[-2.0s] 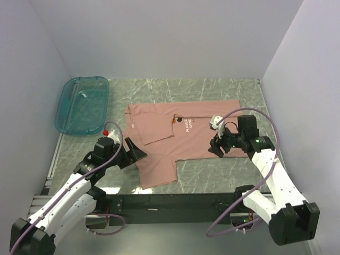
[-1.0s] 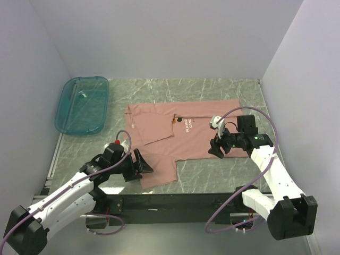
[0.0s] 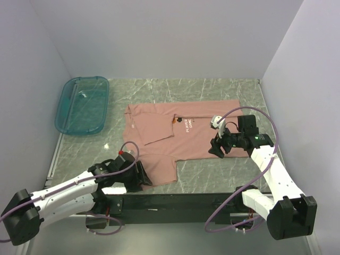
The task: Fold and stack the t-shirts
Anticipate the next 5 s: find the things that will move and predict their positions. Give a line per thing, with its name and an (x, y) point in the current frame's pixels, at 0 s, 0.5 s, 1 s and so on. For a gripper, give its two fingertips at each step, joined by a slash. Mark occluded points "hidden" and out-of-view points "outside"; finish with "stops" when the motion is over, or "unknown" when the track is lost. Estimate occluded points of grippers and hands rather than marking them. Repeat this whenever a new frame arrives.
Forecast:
robot's left gripper: (142, 188)/(152, 183) (142, 188)/(149, 185) (145, 186)/(146, 185) (146, 184)/(146, 184) (148, 182)/(148, 182) (150, 181)/(150, 181) (152, 178)/(152, 178) (154, 174)/(154, 174) stops
robot's right gripper: (209, 151)/(214, 141) (209, 151)/(214, 141) (209, 151)/(215, 141) (214, 151)/(220, 141) (240, 160)/(247, 152) (243, 161)/(250, 156) (248, 144)/(256, 143) (248, 147)/(256, 148) (250, 152)/(257, 153) (247, 154)/(252, 155) (250, 152)/(250, 152)

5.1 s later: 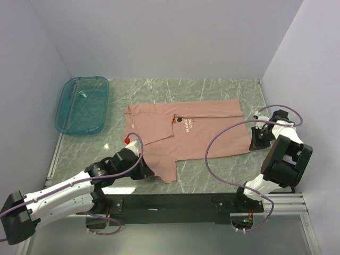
pink t-shirt: (182, 134) (182, 131) (182, 128) (182, 126) (182, 125) (182, 125) (182, 125) (182, 126) (182, 126) (182, 125) (182, 124)
robot's left gripper: (153, 173)/(153, 173) (154, 157)/(154, 157) (148, 141)/(148, 141) (147, 132)/(147, 132) (144, 124)/(144, 124) (143, 122)/(143, 122) (142, 128)/(142, 128) (141, 135)/(141, 135) (142, 136)/(142, 136) (144, 127)/(144, 127) (143, 119)/(143, 119)
robot's right gripper: (250, 149)/(250, 149) (247, 143)/(247, 143) (246, 134)/(246, 134) (244, 134)/(244, 134) (243, 132)/(243, 132) (242, 130)/(242, 130) (243, 141)/(243, 141) (245, 145)/(245, 145) (245, 144)/(245, 144) (245, 133)/(245, 133) (242, 128)/(242, 128)

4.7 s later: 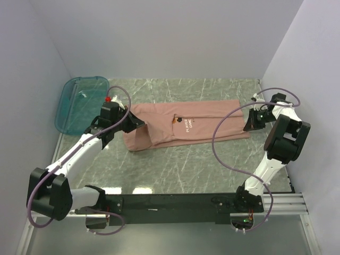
robot's left gripper: (144, 123)/(144, 123) (142, 118)/(142, 118) (141, 114)/(141, 114) (142, 111)/(142, 111) (144, 107)/(144, 107) stops
robot's right gripper: (244, 130)/(244, 130) (242, 127)/(242, 127) (241, 124)/(241, 124) (241, 123)/(241, 123) (241, 122)/(241, 122) (241, 121)/(241, 121) (239, 119)/(242, 120) (239, 116)/(244, 117) (238, 118)/(242, 119) stops

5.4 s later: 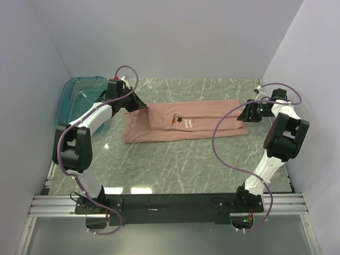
robot's left gripper: (146, 106)/(146, 106) (146, 106)/(146, 106) (146, 106)/(146, 106) (146, 106)/(146, 106) (145, 109)/(148, 107) (126, 93)/(140, 89) (111, 121)/(128, 119) stops
robot's right gripper: (237, 119)/(242, 120) (237, 119)/(242, 120) (237, 119)/(242, 120) (237, 119)/(242, 120) (238, 119)/(242, 120) (233, 119)/(238, 118) (237, 119)/(242, 117) (237, 127)/(243, 127) (238, 128)/(244, 129) (236, 128)/(242, 129) (235, 125)/(240, 126)

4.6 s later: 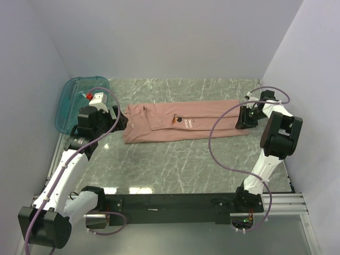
robot's left gripper: (111, 121)/(127, 119) (111, 121)/(127, 119) (111, 121)/(127, 119) (112, 122)/(128, 120) (112, 122)/(128, 120) (99, 119)/(116, 115) (93, 119)/(111, 114) stops
robot's right gripper: (236, 127)/(241, 128) (235, 124)/(240, 125) (235, 119)/(240, 121) (235, 111)/(240, 112) (212, 114)/(216, 111) (160, 126)/(162, 119) (154, 130)/(156, 123) (154, 131)/(156, 124) (155, 130)/(156, 125) (159, 125)/(161, 121) (163, 110)/(166, 107)

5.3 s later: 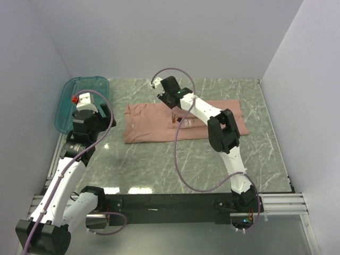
pink t-shirt: (184, 121) (184, 121) (184, 121) (184, 121) (188, 122) (192, 125) stops
robot's left gripper: (95, 119)/(112, 114) (102, 118)/(119, 115) (106, 119)/(122, 116) (107, 119)/(123, 116) (107, 119)/(123, 116) (108, 119)/(124, 116) (108, 119)/(124, 116) (108, 119)/(124, 117) (108, 119)/(124, 117) (109, 119)/(125, 117) (128, 140)/(139, 134)
robot's right gripper: (171, 104)/(174, 100) (217, 111)/(223, 107) (241, 127)/(247, 128) (242, 129)/(248, 130) (246, 132)/(246, 132) (254, 147)/(258, 147) (212, 124)/(212, 124) (183, 137)/(183, 137) (187, 138)/(193, 129) (202, 125)/(210, 117) (202, 139)/(206, 130)

